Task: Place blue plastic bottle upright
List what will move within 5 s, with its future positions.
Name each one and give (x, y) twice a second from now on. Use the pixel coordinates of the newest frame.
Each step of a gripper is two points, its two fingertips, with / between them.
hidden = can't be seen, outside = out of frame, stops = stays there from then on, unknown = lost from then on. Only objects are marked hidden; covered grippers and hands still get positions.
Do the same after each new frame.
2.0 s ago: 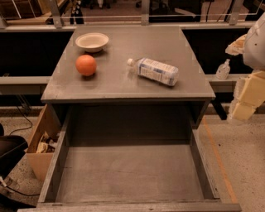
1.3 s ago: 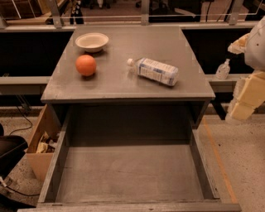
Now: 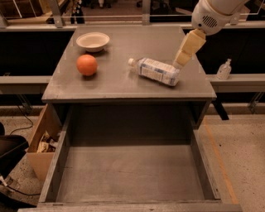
robot gripper with yellow fingers: (177, 67)/(195, 23) (164, 63)/(180, 25) (154, 63)/(169, 31) (150, 66)/(164, 37) (147, 70)/(159, 42) (144, 74)/(157, 48) (141, 78)/(154, 54) (142, 78)/(153, 56) (144, 77)/(152, 59) (144, 77)/(152, 61) (144, 77)/(151, 61)

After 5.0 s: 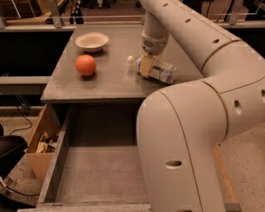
clear plastic bottle with blue and white label: (154, 70) (158, 64) (165, 56) (173, 47) (180, 39) (185, 36) (187, 35) (187, 34) (182, 35) (180, 37) (176, 40)
robot gripper with yellow fingers: (144, 77)/(151, 61) (148, 71)/(155, 56) (154, 63)/(162, 49) (162, 54)/(169, 40) (168, 46)/(175, 32) (173, 42)/(178, 29) (176, 39)/(180, 27) (176, 38)/(180, 27) (173, 38)/(176, 28) (171, 41)/(174, 31) (166, 45)/(170, 34)

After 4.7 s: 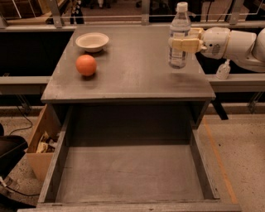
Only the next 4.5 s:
clear plastic bottle with blue and white label: (179, 38) (174, 41) (169, 42) (165, 43) (164, 46) (163, 48) (163, 48) (161, 48) (160, 48) (159, 47)
robot gripper with yellow fingers: (169, 43)/(173, 32) (164, 46)/(168, 35) (159, 48)/(163, 36) (156, 49)/(160, 37) (156, 51)/(159, 39) (155, 52)/(158, 41) (154, 53)/(158, 42) (153, 52)/(157, 42) (151, 54)/(155, 41) (150, 56)/(154, 40)

